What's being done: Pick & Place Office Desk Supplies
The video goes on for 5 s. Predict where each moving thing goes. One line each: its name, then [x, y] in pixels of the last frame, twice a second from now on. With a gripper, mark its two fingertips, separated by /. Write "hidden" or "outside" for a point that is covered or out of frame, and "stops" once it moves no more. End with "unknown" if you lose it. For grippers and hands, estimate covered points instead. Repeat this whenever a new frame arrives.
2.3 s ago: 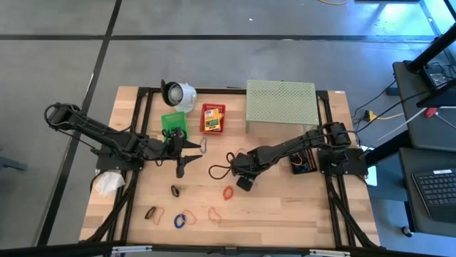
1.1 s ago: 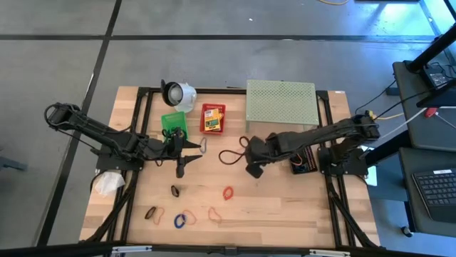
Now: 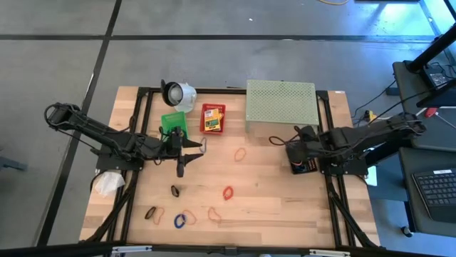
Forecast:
robot's right gripper: [296, 148]/[296, 148] [300, 152]/[300, 152] [296, 155]/[302, 153] [279, 154]/[284, 151] [255, 157]/[257, 150] [242, 164]/[243, 157] [240, 163]/[240, 156] [237, 167]/[237, 160] [236, 163]/[236, 163] [238, 161]/[238, 161] [238, 153]/[238, 153]

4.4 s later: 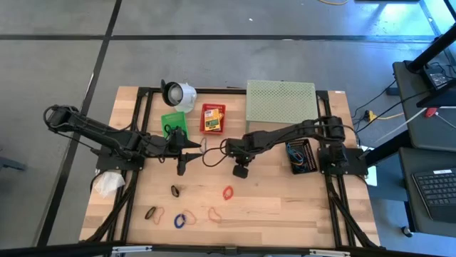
robot's left gripper: [201, 146]/[203, 154] [202, 147]/[203, 154] [202, 149]/[203, 157] [202, 150]/[203, 158] [202, 150]/[203, 158] [202, 150]/[203, 158] [202, 150]/[203, 157] [202, 150]/[203, 158] [203, 156]/[202, 163] stops
robot's right gripper: [238, 162]/[238, 162] [238, 155]/[238, 155] [249, 145]/[249, 145] [273, 144]/[273, 144] [295, 157]/[295, 157] [298, 161]/[298, 161] [297, 163]/[297, 163] [293, 165]/[302, 160] [279, 160]/[283, 156] [258, 182]/[259, 176] [235, 199]/[233, 193]

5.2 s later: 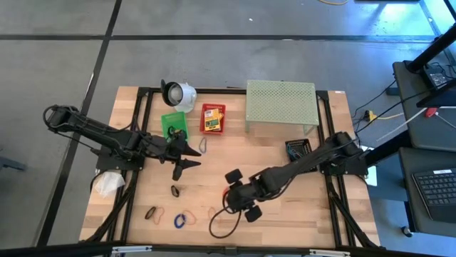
red hair tie: [228, 193] [228, 193] hidden hidden hidden hidden [223, 176] [216, 171] [213, 185] [212, 184] [204, 178]
robot's left gripper: [201, 156]/[201, 163] [201, 156]/[201, 163] [201, 156]/[201, 163] [201, 156]/[201, 163] [201, 156]/[201, 163] [201, 154]/[201, 161] [205, 147]/[206, 155] [212, 153]/[207, 165] [211, 162]/[202, 175] [216, 170]/[205, 182] [212, 174]/[203, 184]
robot's right gripper: [234, 203]/[230, 195] [232, 203]/[226, 193] [230, 201]/[226, 192] [232, 203]/[227, 194] [229, 197]/[229, 197] [228, 193]/[228, 192] [222, 180]/[222, 180] [215, 178]/[215, 178] [213, 190]/[213, 189] [211, 190]/[211, 190] [204, 184]/[204, 183]

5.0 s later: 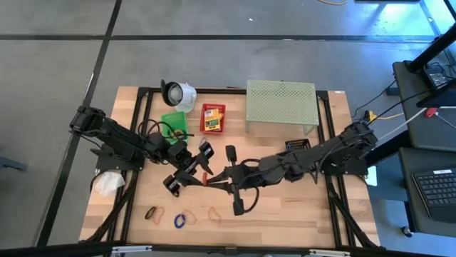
red hair tie: [204, 178] [202, 181] [204, 178] [209, 161] [209, 163] [210, 161] [207, 150] [200, 136] [183, 119] hidden hidden
robot's left gripper: [212, 174]/[203, 184] [206, 182]/[205, 183] [210, 178]/[209, 178] [220, 158]/[220, 159] [212, 165]/[211, 165] [212, 164]/[211, 165] [207, 159]/[206, 160] [204, 134]/[204, 135] [187, 115]/[187, 116] [177, 123]/[178, 123] [172, 129]/[173, 130]
robot's right gripper: [204, 184]/[204, 183] [203, 185]/[203, 185] [204, 189]/[203, 175] [206, 172]/[210, 158] [206, 168]/[210, 154] [208, 160]/[213, 148] [212, 158]/[217, 145] [226, 163]/[232, 152] [246, 179]/[251, 168] [252, 190]/[257, 181] [246, 195]/[250, 186]

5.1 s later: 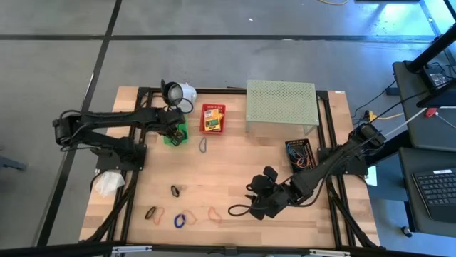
light blue rubber band: [203, 145] [203, 145] [203, 145] [203, 145] hidden hidden hidden hidden hidden [212, 161] [214, 167]
robot's left gripper: [172, 130]/[173, 130] [170, 130]/[173, 133] [170, 124]/[176, 131] [192, 133]/[199, 140] [196, 139]/[203, 145] [199, 142]/[206, 148] [201, 144]/[207, 149] [203, 147]/[203, 147] [203, 150]/[203, 150] [208, 154]/[208, 154] [219, 173]/[219, 173]
robot's right gripper: [246, 196]/[249, 186] [245, 196]/[248, 187] [245, 197]/[248, 187] [244, 197]/[248, 187] [243, 198]/[247, 188] [243, 199]/[246, 188] [243, 199]/[246, 189] [242, 202]/[245, 192] [242, 203]/[244, 192] [240, 199]/[242, 188] [233, 190]/[234, 179]

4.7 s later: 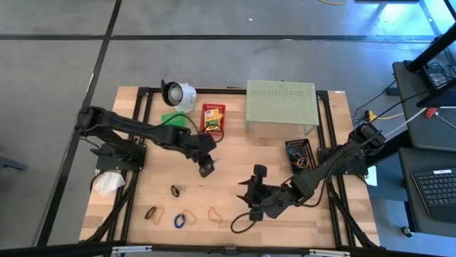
light blue rubber band: [212, 161] [216, 170] [221, 180] [221, 182] [224, 180] [230, 175] [252, 157] hidden hidden hidden hidden
robot's left gripper: [213, 163]/[213, 163] [222, 177]/[222, 177] [223, 181]/[223, 181] [224, 181]/[224, 181] [223, 180]/[223, 181] [224, 173]/[225, 179] [210, 150]/[213, 158] [205, 151]/[207, 160] [203, 168]/[204, 178] [203, 172]/[203, 181] [203, 173]/[203, 182]
robot's right gripper: [237, 195]/[239, 184] [230, 187]/[231, 175] [226, 181]/[227, 169] [225, 177]/[226, 175] [226, 180]/[226, 180] [232, 177]/[232, 177] [255, 161]/[255, 161] [290, 155]/[290, 155] [301, 162]/[301, 162] [306, 163]/[306, 163] [298, 164]/[306, 159]

